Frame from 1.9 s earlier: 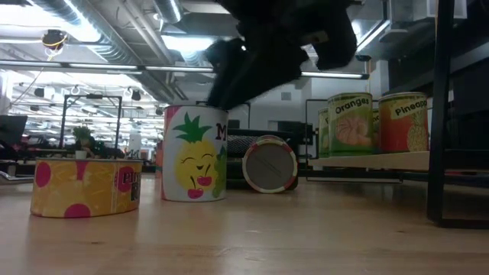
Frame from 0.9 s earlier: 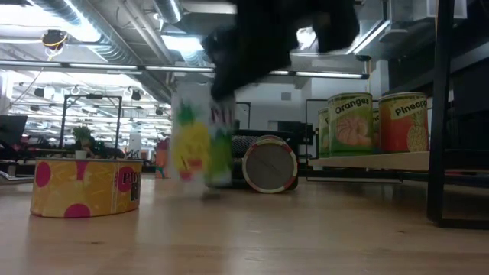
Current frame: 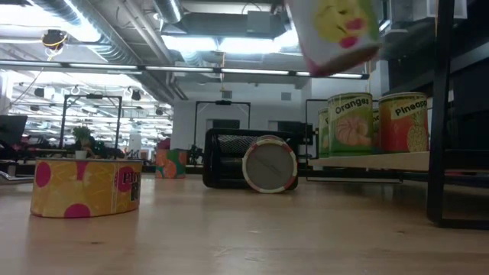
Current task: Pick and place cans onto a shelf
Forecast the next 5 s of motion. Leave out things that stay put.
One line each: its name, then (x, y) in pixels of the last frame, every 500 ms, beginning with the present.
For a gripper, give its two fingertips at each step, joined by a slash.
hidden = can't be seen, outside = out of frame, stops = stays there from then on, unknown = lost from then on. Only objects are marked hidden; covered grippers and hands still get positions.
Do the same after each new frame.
white mixed fruit can: (333, 24) (415, 42) (444, 97) (448, 118) stops
robot's left gripper: outside outside outside outside outside outside outside (182, 65)/(181, 64) (181, 129)/(180, 130) (178, 149)/(178, 152) (187, 148)/(187, 150)
robot's right gripper: outside outside (453, 58)/(450, 59) (448, 91)/(446, 93) (460, 90)/(451, 95) (455, 66)/(443, 74) outside outside outside outside outside

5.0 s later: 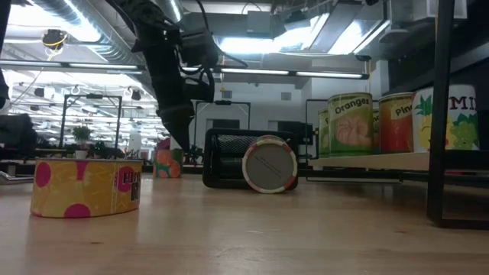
teal mandarin orange can: (168, 163) (168, 163) (167, 163) (167, 163) (177, 148) (187, 133) hidden hidden hidden hidden hidden
robot's left gripper: (186, 148)/(187, 150) (180, 145)/(182, 148) (175, 148)/(176, 150) (172, 155)/(174, 158) (175, 158)/(175, 158) (182, 53)/(182, 53) outside outside outside outside outside

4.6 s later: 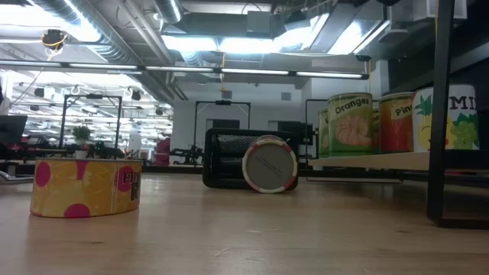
teal mandarin orange can: hidden hidden (219, 143) (218, 164) (218, 169) (218, 169) (218, 169) (218, 169) (245, 113) (278, 42) (334, 34)
robot's left gripper: outside (170, 3)/(169, 2) (197, 104)/(191, 103) (206, 118)/(194, 116) (196, 39)/(184, 33) outside (171, 3)/outside stops
robot's right gripper: outside outside outside outside outside outside (256, 79)/(229, 82) (256, 146)/(233, 143) (245, 145)/(243, 145) outside outside

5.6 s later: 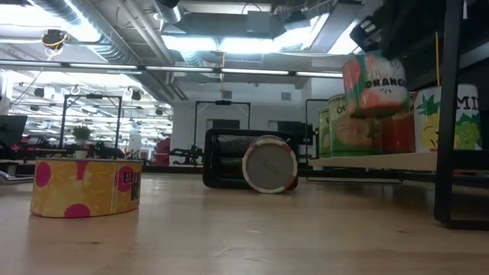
teal mandarin orange can: (375, 85) (385, 111) (389, 127) stops
robot's left gripper: outside outside outside outside outside outside (181, 16)/(172, 10) (220, 119)/(217, 120) (238, 149)/(237, 151) stops
robot's right gripper: (385, 57)/(384, 58) (401, 103)/(399, 104) (401, 105)/(397, 106) (407, 107)/(396, 109) (412, 105)/(392, 110) (407, 100)/(387, 106) (380, 32)/(361, 43) outside/(336, 14) stops

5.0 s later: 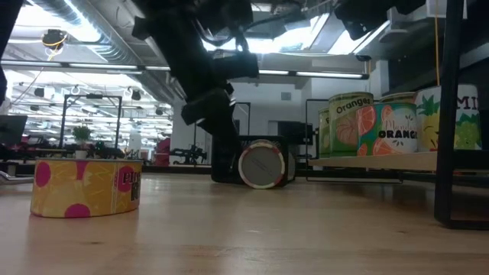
red and cream tomato can: (261, 164) (261, 164) (261, 164) (261, 164) (266, 165) (268, 165) stops
robot's left gripper: (239, 148)/(239, 150) (259, 113)/(260, 114) (266, 139)/(267, 141) (263, 143)/(264, 144) (267, 139)/(268, 141) (269, 139)/(271, 140) (257, 149)/(257, 151) (254, 149)/(255, 150) (252, 115)/(252, 115) (228, 83)/(227, 82) (224, 84)/(223, 83)
robot's right gripper: (352, 0)/(336, 15) (353, 2)/(337, 17) (354, 5)/(338, 19) (355, 8)/(339, 22) (356, 8)/(339, 22) (356, 8)/(339, 22) (356, 8)/(340, 22) (356, 8)/(340, 22) (332, 16)/(320, 29) (282, 37)/(277, 47) (266, 115)/(263, 118)

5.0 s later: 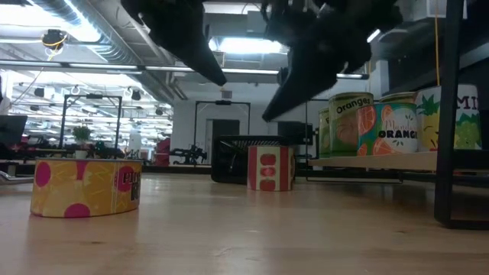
red and cream tomato can: (270, 168) (270, 168) (268, 168) (277, 169) (287, 170) stops
robot's left gripper: (224, 84)/(223, 83) (223, 85)/(222, 84) (222, 84)/(221, 84) (222, 84)/(221, 84) (222, 84)/(221, 84) (222, 84)/(221, 84) (222, 84)/(221, 83) (179, 49)/(176, 48) (165, 32)/(161, 30) stops
robot's right gripper: (266, 115)/(263, 118) (266, 133)/(263, 134) (267, 155)/(266, 155) (270, 154)/(269, 154) (308, 139)/(305, 140) (310, 137)/(301, 142) (277, 69)/(270, 76) (257, 53)/(253, 75) (254, 65)/(259, 88) (257, 111)/(265, 130) (260, 126)/(268, 142)

